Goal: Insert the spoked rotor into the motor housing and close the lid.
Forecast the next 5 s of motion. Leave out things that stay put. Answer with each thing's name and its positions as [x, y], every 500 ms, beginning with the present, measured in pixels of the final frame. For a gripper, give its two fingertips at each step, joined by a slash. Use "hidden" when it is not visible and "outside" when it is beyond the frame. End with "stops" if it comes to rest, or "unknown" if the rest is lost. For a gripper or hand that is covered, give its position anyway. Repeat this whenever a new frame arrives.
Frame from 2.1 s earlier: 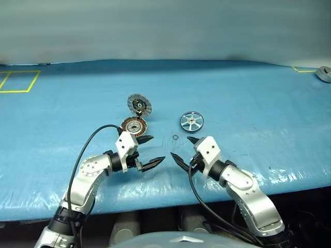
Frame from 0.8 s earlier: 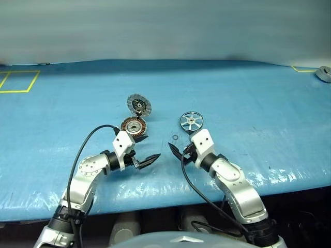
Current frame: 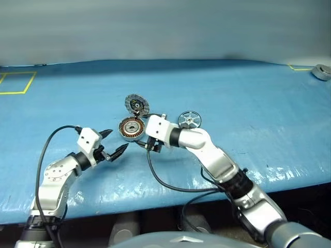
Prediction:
motor housing with copper coils: [132, 129] [131, 129] [131, 130] [138, 138] [157, 153] [155, 154] stops
round metal motor lid: [137, 105] [137, 105] [135, 106] [140, 112] [158, 127] [154, 127] [155, 127] [155, 127] stops
left gripper: [113, 130]/[129, 144] [111, 136]/[129, 149] [113, 140]/[131, 151] [118, 137]/[136, 149] [125, 132]/[141, 146] [128, 133]/[143, 147] [130, 134]/[145, 148] [134, 136]/[148, 152] [139, 139]/[151, 158] [144, 143]/[154, 164] [146, 145]/[156, 166]
right gripper: [142, 116]/[134, 141] [133, 122]/[129, 148] [133, 126]/[133, 146] [139, 135]/[143, 150] [158, 150]/[163, 163] [154, 151]/[161, 165] [160, 138]/[163, 159] [169, 131]/[165, 152] [175, 135]/[167, 149] [177, 134]/[165, 142] [177, 132]/[166, 138]

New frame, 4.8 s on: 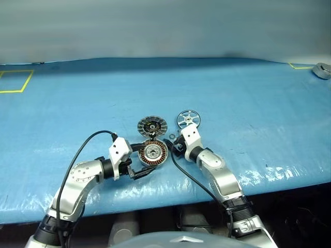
small ring washer: [172, 136] [172, 136] [174, 134] [165, 140] [157, 147] [153, 150] [153, 150] [153, 150] [153, 150] hidden hidden
right gripper: [178, 131]/[164, 139] [175, 134]/[170, 137] [176, 131]/[171, 135] [168, 137]/[163, 143] [159, 144]/[155, 150] [155, 147]/[151, 153] [154, 147]/[150, 153] [154, 146]/[150, 152] [155, 141]/[151, 149] [152, 142]/[150, 147] [149, 146]/[148, 148]

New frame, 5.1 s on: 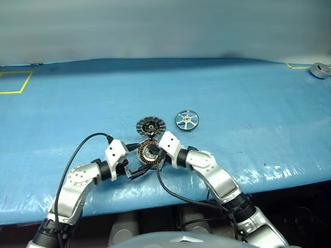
right gripper: [149, 146]/[148, 148] [148, 148]/[147, 150] [147, 148]/[146, 151] [147, 148]/[146, 150] [148, 148]/[147, 150] [149, 148]/[148, 150] [151, 150]/[150, 152] [153, 150]/[152, 152] [159, 149]/[158, 151] [172, 136]/[171, 139] [186, 123]/[183, 127]

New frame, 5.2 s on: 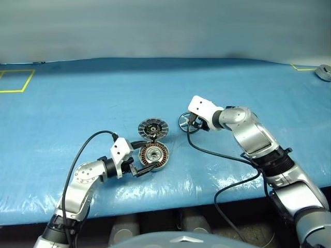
spoked rotor: [190, 122] [190, 123] [191, 123] [191, 126] [187, 137] [176, 147] [163, 151] [161, 151] [161, 151] [159, 151] [156, 152]
left gripper: [147, 142]/[159, 163] [148, 144]/[160, 165] [148, 144]/[160, 165] [148, 144]/[159, 165] [146, 145]/[157, 165] [145, 144]/[154, 166] [142, 144]/[152, 166] [142, 145]/[153, 166] stops
right gripper: [191, 118]/[188, 122] [192, 119]/[188, 124] [193, 121]/[188, 125] [193, 124]/[189, 128] [190, 134]/[186, 139] [180, 145]/[175, 151] [167, 147]/[163, 157] [165, 147]/[161, 156] [165, 146]/[161, 156] [165, 144]/[161, 156] [165, 142]/[158, 157]

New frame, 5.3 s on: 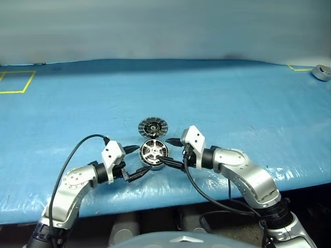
left gripper: [140, 147]/[152, 166] [138, 145]/[149, 164] [140, 145]/[151, 165] [141, 144]/[153, 165] [142, 144]/[153, 164] [141, 144]/[153, 164] [140, 145]/[152, 165] [141, 145]/[153, 164] [142, 145]/[154, 164] [138, 140]/[151, 158] [131, 127]/[143, 138]
right gripper: [165, 141]/[157, 158] [162, 142]/[157, 154] [159, 144]/[157, 150] [157, 144]/[157, 146] [157, 144]/[157, 146] [157, 147]/[157, 149] [153, 150]/[152, 151] [147, 150]/[147, 152] [144, 150]/[144, 152] [150, 148]/[150, 150] [163, 155]/[163, 156]

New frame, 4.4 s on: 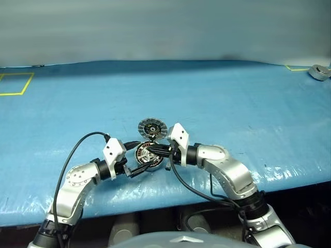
round metal motor lid: [153, 129] [153, 129] [155, 129] [155, 132] [154, 147] [153, 152] [153, 153] [152, 153] stops
left gripper: [141, 143]/[153, 162] [127, 130]/[141, 143] [146, 113]/[150, 118] [163, 118]/[163, 120] [162, 139]/[162, 142] [163, 149]/[162, 152] [153, 150]/[153, 152] [141, 157]/[142, 159] [137, 166]/[137, 167] [137, 164]/[137, 165] [138, 161]/[138, 163]
right gripper: [146, 147]/[146, 148] [163, 154]/[163, 156] [163, 158]/[162, 159] [168, 161]/[167, 162] [178, 161]/[178, 162] [179, 159]/[179, 160] [177, 149]/[173, 154] [164, 142]/[155, 158] [154, 143]/[146, 162] stops

